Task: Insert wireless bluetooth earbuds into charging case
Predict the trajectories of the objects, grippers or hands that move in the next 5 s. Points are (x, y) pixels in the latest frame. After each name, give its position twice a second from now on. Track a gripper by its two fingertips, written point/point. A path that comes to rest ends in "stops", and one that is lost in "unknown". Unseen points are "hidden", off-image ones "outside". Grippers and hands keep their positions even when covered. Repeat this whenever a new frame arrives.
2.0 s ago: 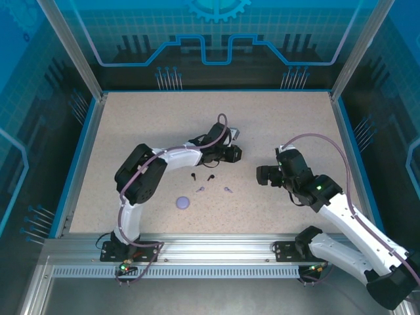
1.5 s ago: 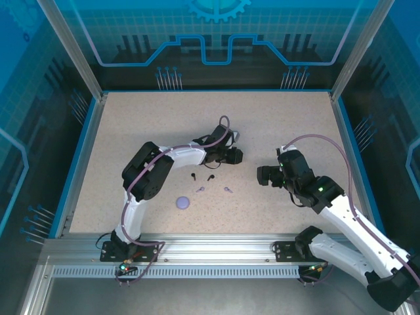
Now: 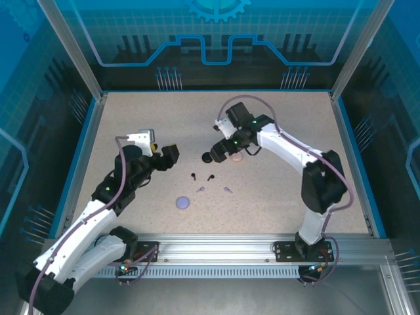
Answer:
black charging case: (207, 157) (207, 157) (207, 158) (207, 159) (207, 160) (207, 161) (207, 162) hidden hidden hidden (217, 150)
robot's left gripper: (155, 145)/(174, 145) (147, 150)/(167, 150) (146, 151)/(166, 151) (145, 151)/(166, 150) (145, 151)/(166, 151) (145, 151)/(166, 151) (144, 152)/(165, 151) (144, 152)/(165, 152) (143, 152)/(165, 152) (143, 152)/(165, 152) (152, 152)/(172, 150)
robot's right gripper: (215, 154)/(232, 144) (195, 154)/(209, 147) (192, 157)/(206, 151) (193, 159)/(206, 153) (198, 164)/(211, 158) (201, 163)/(215, 154) (199, 163)/(209, 147) (203, 171)/(210, 154) (206, 170)/(210, 157) (207, 168)/(210, 159) (216, 154)/(221, 144)

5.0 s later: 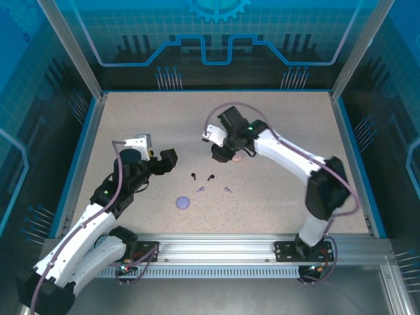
black charging case: (217, 150) (218, 153) (213, 154) (211, 154) stops
robot's left gripper: (152, 152)/(172, 150) (179, 147)/(192, 149) (197, 147)/(205, 150) (207, 148)/(213, 151) (211, 149)/(215, 151) (212, 152)/(215, 153) (207, 151)/(209, 153) (205, 151)/(207, 155) stops
robot's right gripper: (216, 154)/(220, 144) (217, 153)/(222, 142) (214, 156)/(218, 144) (213, 157)/(217, 145) (211, 156)/(216, 143) (211, 158)/(216, 142) (225, 162)/(237, 136) (226, 168)/(236, 142) (217, 155)/(224, 131) (212, 152)/(219, 129) (212, 147)/(219, 124)

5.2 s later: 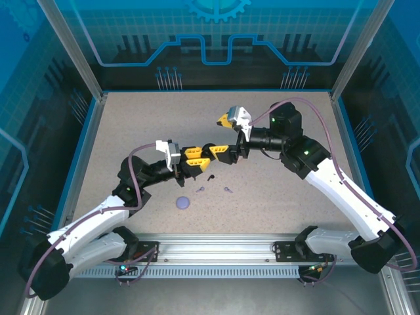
black charging case: (209, 152) (209, 152) (203, 153) (192, 154) (188, 155) (188, 155) (188, 155) (188, 154) (188, 154) (189, 153) (201, 152)
robot's left gripper: (207, 152)/(209, 157) (208, 152)/(209, 157) (200, 153)/(202, 158) (190, 154)/(191, 159) (185, 156)/(187, 161) (185, 156)/(187, 161) (185, 155)/(187, 161) (185, 155)/(187, 160) (185, 155)/(187, 160) (186, 154)/(188, 159) (200, 152)/(202, 156)
robot's right gripper: (211, 145)/(219, 122) (212, 145)/(219, 122) (235, 138)/(252, 125) (218, 163)/(232, 162) (193, 169)/(205, 167) (188, 174)/(197, 171) (188, 174)/(196, 172) (190, 174)/(196, 172) (194, 175)/(198, 173) (213, 155)/(218, 154) (230, 133)/(235, 130)

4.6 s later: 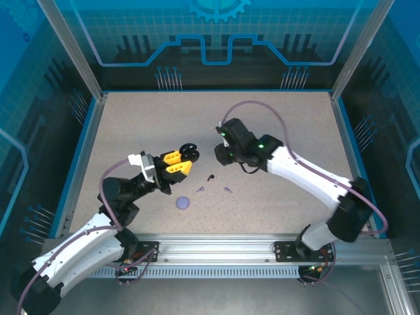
black charging case: (190, 153) (204, 152) (205, 152) (205, 152) (205, 152) (205, 151) (205, 151) (203, 151) (199, 151) (195, 152) (191, 152)
robot's left gripper: (187, 153)/(189, 158) (202, 152)/(204, 156) (203, 152)/(205, 156) (204, 152)/(206, 156) (204, 152)/(205, 155) (203, 151)/(205, 155) (203, 151)/(205, 155) (203, 152)/(205, 155) (192, 151)/(195, 156) (188, 153)/(191, 157) (188, 153)/(191, 158)
robot's right gripper: (219, 151)/(224, 149) (227, 133)/(232, 130) (204, 144)/(208, 140) (201, 143)/(204, 138) (199, 144)/(203, 139) (199, 144)/(202, 139) (198, 147)/(203, 140) (201, 145)/(219, 125) (230, 144)/(252, 140) (208, 168)/(226, 164) (206, 174)/(219, 170)

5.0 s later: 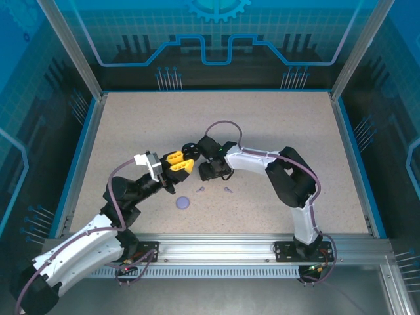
black charging case: (191, 152) (191, 152) (191, 152) (191, 152) (190, 152) (190, 152) (190, 152) (193, 152) (202, 151) (206, 151) (207, 150)
black earbud: (192, 153) (192, 153) (192, 153) (192, 153) (191, 153) (191, 153) (191, 153) (194, 153) (204, 152) hidden hidden
robot's left gripper: (188, 153)/(191, 158) (188, 153)/(191, 157) (188, 153)/(191, 157) (188, 153)/(191, 157) (187, 153)/(190, 157) (187, 153)/(190, 157) (187, 153)/(189, 157) (191, 153)/(193, 157) (201, 152)/(203, 155) (205, 151)/(207, 154) (205, 150)/(207, 154)
robot's right gripper: (206, 174)/(219, 170) (208, 175)/(219, 172) (211, 180)/(221, 177) (208, 177)/(217, 175) (207, 175)/(215, 173) (209, 176)/(215, 175) (210, 176)/(215, 175) (217, 163)/(221, 162) (230, 140)/(235, 139) (215, 141)/(219, 139) (211, 142)/(215, 139)

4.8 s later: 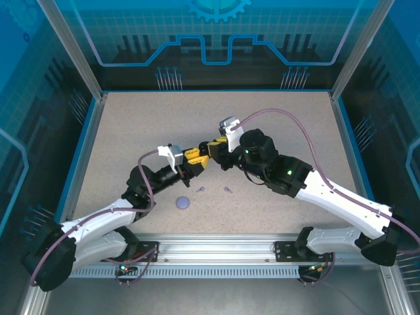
robot's right gripper: (211, 142)/(215, 140) (209, 142)/(213, 140) (207, 144)/(214, 140) (214, 137)/(229, 130) (216, 139)/(230, 135) (202, 145)/(214, 140) (201, 148)/(213, 142) (202, 149)/(214, 144) (202, 150)/(215, 144) (203, 150)/(216, 144) (206, 150)/(221, 142)

